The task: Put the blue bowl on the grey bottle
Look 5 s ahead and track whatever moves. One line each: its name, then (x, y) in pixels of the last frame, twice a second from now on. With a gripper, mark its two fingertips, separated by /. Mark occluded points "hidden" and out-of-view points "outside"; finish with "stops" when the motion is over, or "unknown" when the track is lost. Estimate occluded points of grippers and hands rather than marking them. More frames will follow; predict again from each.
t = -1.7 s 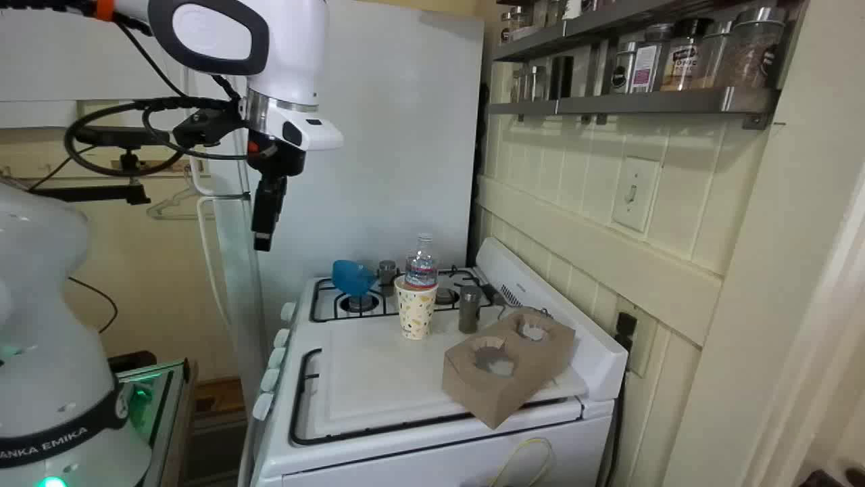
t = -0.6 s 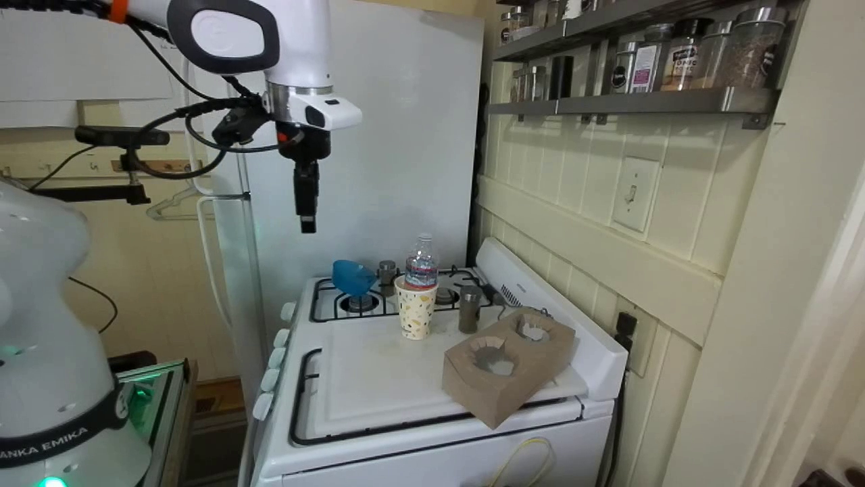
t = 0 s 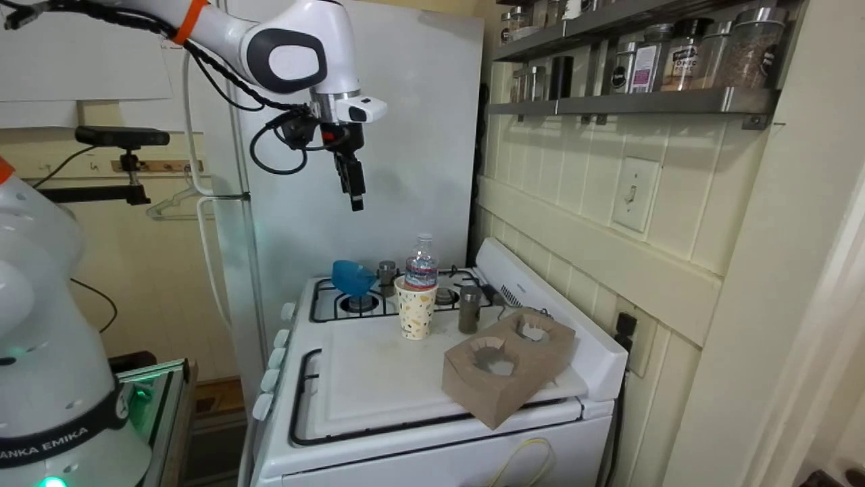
blue bowl: (353, 277) (353, 277) (350, 275) (348, 273) (353, 266) (363, 228) (374, 193) (399, 182) (454, 183) (471, 200) (483, 237)
gripper: (359, 210)/(349, 194) (358, 231)/(357, 211) (347, 276)/(353, 254) (340, 286)/(347, 274) (343, 273)/(344, 272) (351, 235)/(352, 234) (353, 200)/(354, 199) (374, 191)/(375, 190) (423, 189)/(425, 188) (435, 208)/(437, 207) (444, 229)/(446, 228)

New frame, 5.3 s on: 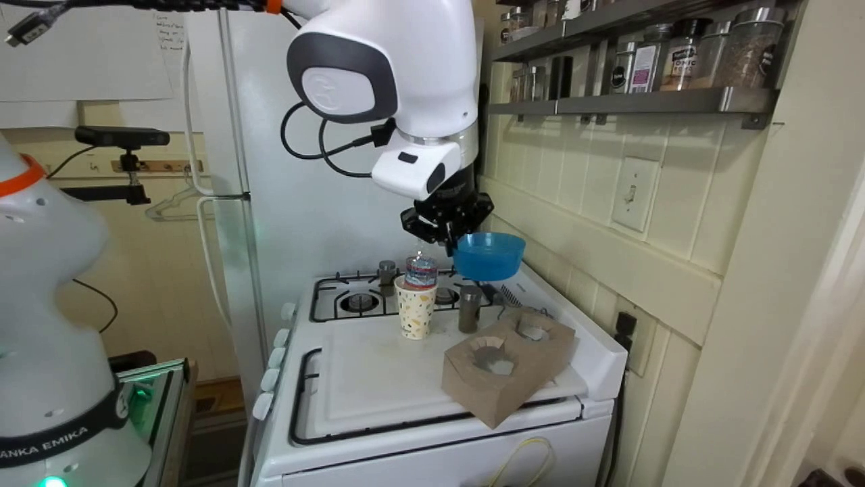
blue bowl: (488, 256) (496, 271) (493, 272) (495, 272) (492, 269) (475, 259) (465, 271) (470, 273) (472, 275) stops
gripper: (449, 255)/(451, 254) (462, 275)/(463, 275) (461, 274)/(462, 273) (466, 275)/(467, 275) (464, 272)/(466, 272) (446, 262)/(447, 261) (436, 272)/(437, 271) (441, 274)/(442, 273) (442, 275)/(444, 275) stops

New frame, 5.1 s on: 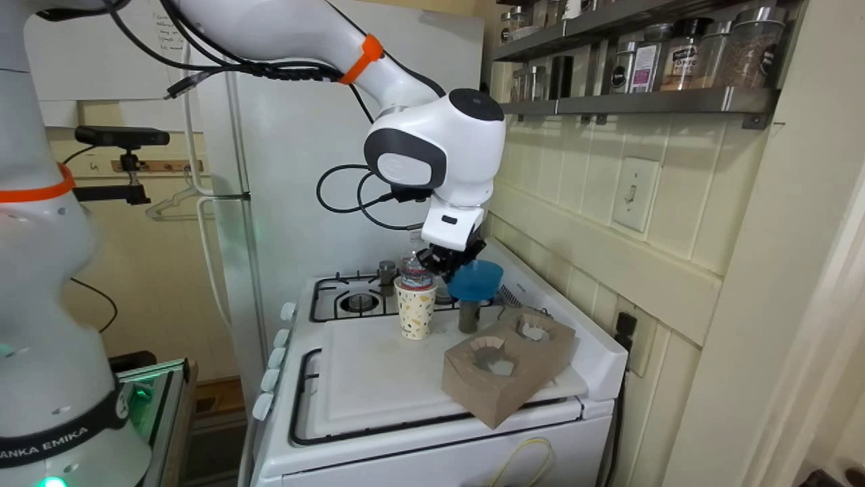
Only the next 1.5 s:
gripper: (445, 281)/(446, 281) (444, 282)/(453, 279) (433, 283)/(465, 271) (440, 252)/(483, 235)

